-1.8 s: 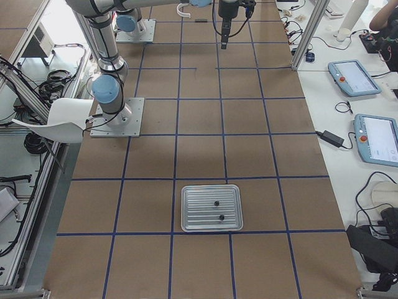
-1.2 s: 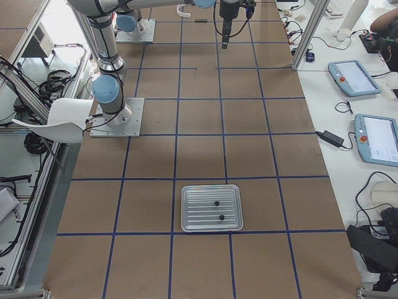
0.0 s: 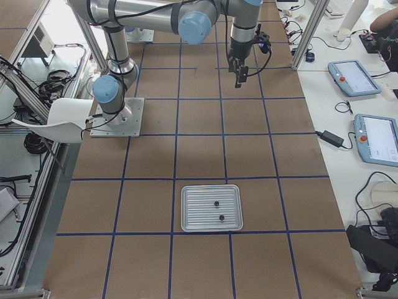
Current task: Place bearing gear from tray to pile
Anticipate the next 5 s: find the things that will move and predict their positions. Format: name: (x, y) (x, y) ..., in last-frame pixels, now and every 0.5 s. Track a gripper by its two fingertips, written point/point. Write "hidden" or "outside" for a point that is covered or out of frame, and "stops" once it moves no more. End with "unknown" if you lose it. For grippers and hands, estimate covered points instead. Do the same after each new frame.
small black bearing gear: (216, 203) (216, 203) (216, 203) (216, 203) (216, 203) hidden hidden hidden hidden hidden (225, 65)
robot's right gripper: (232, 72)/(238, 86) (234, 119)/(247, 135) (229, 165)/(242, 181) (223, 185)/(236, 201) (216, 193)/(228, 207) (209, 199)/(221, 212) (213, 204)/(217, 208) (219, 194)/(222, 197) (232, 147)/(235, 151) (237, 98)/(238, 101) (226, 67)/(226, 70)

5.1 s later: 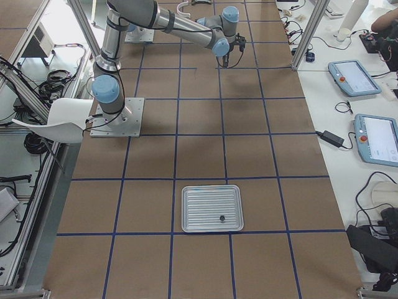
small black bearing gear: (225, 65) hidden hidden hidden hidden (221, 67) (221, 67) (221, 67) (221, 66) (220, 64) (216, 51)
robot's left gripper: outside outside outside outside (223, 20)/(225, 28) (225, 49)/(228, 58) (222, 60)/(223, 69) (221, 63)/(223, 71) (220, 65)/(221, 71) (219, 66)/(219, 68) (221, 44)/(221, 46)
robot's right gripper: (224, 65)/(224, 68) (219, 65)/(219, 68) (235, 72)/(238, 81) (243, 105)/(248, 118) (227, 159)/(236, 175) (222, 194)/(231, 212) (222, 204)/(230, 220) (220, 207)/(228, 222) (218, 211)/(225, 223) (220, 215)/(223, 219) (228, 194)/(230, 199)

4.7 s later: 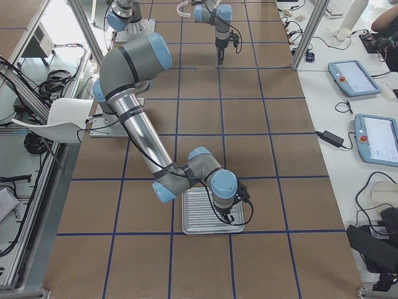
small black bearing gear: (220, 64) (214, 44) (208, 24) hidden hidden hidden hidden hidden hidden hidden hidden
robot's left gripper: (220, 61)/(220, 64) (220, 34)/(220, 36) (209, 17)/(209, 19) (199, 14)/(199, 16) (196, 14)/(196, 15) (201, 8)/(201, 13) (213, 10)/(213, 16) (216, 24)/(217, 30) (220, 41)/(223, 48) (220, 58)/(223, 65) (221, 61)/(224, 68)
robot's right gripper: (221, 212)/(224, 216) (234, 178)/(237, 182) (249, 129)/(252, 133) (246, 89)/(246, 93) (228, 66)/(227, 69) (221, 64)/(221, 67) (229, 56)/(228, 66) (225, 46)/(224, 58) (213, 37)/(211, 50) stops

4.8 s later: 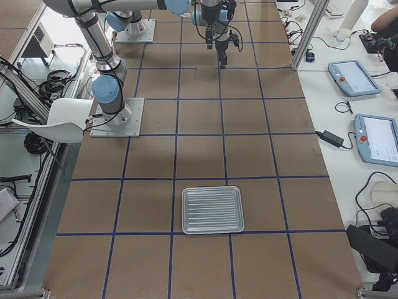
robot's left gripper: (221, 61)/(224, 68) (222, 63)/(224, 68) (221, 65)/(223, 69) (220, 64)/(221, 66) (224, 31)/(224, 33) (215, 9)/(215, 11) (200, 5)/(200, 6) (195, 8)/(195, 10) (194, 12)/(194, 13) (196, 10)/(195, 12) (208, 4)/(206, 10)

